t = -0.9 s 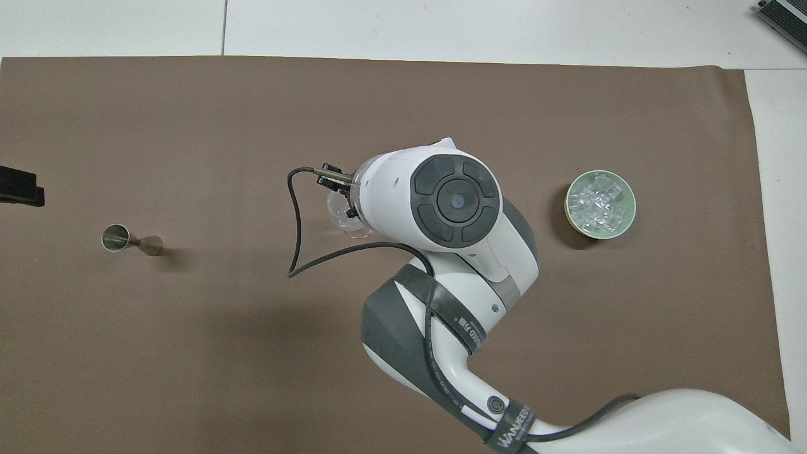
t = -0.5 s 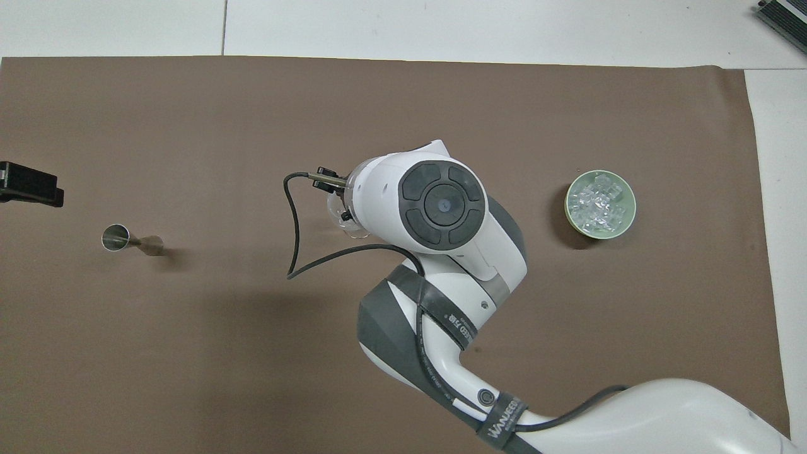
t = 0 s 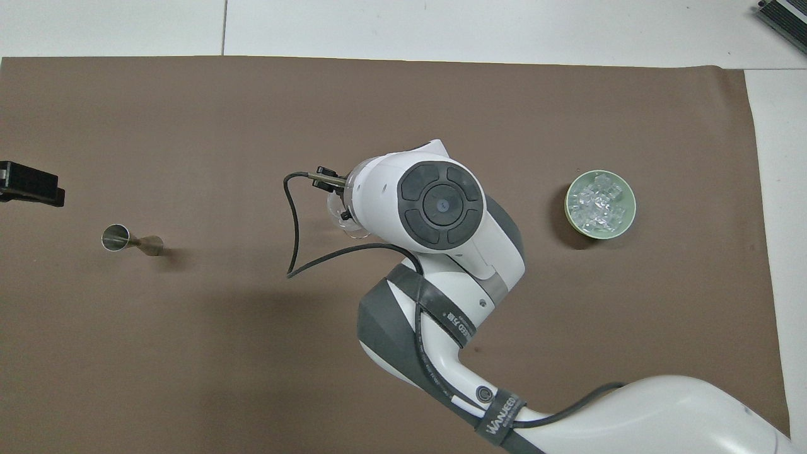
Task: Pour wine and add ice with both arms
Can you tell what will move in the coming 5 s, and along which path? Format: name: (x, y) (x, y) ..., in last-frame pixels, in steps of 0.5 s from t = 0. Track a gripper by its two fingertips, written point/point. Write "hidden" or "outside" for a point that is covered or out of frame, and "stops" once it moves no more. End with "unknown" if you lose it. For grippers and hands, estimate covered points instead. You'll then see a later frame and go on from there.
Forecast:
robot's left gripper: (59, 198)/outside (60, 198)/outside (63, 197)/outside (58, 196)/outside (61, 194)/outside (63, 193)/outside (70, 192)/(3, 195) (63, 190)/outside (62, 188)/outside (58, 177)/outside (59, 175)/outside
robot's right gripper: (358, 194)/(336, 187) (363, 202)/(308, 183) (426, 189)/(367, 168) (541, 164)/(482, 144) (649, 171)/(583, 151) (755, 196)/(681, 179) (804, 229)/(729, 217) (806, 225)/(733, 212) outside/(733, 219) stops

